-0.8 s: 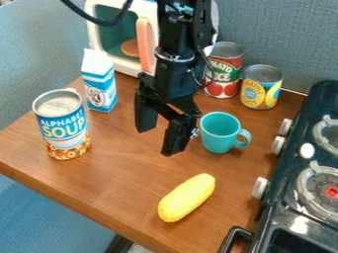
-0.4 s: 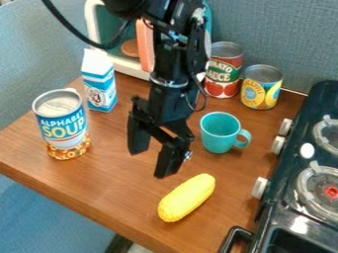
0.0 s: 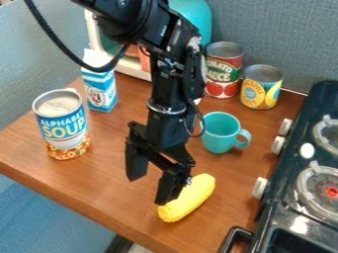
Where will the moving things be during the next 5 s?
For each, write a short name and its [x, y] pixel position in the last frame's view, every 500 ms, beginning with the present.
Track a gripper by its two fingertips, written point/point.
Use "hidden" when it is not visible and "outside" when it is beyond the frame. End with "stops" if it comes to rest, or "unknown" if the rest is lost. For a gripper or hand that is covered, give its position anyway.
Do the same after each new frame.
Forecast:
yellow toy corn cob: [186, 198] [187, 198] [189, 199] [188, 180] [185, 137] [183, 104] [168, 101] [160, 103] [160, 111] [163, 115] [163, 116]
black robot gripper: [136, 178]/[164, 203] [152, 187]/[181, 211] [168, 196]/[198, 219] [171, 180]/[198, 200] [171, 140]/[196, 157] [169, 110]/[193, 122] [155, 107]/[178, 119] [148, 109]/[169, 118] [149, 114]/[170, 123] [149, 118]/[175, 127] [117, 111]/[144, 123]

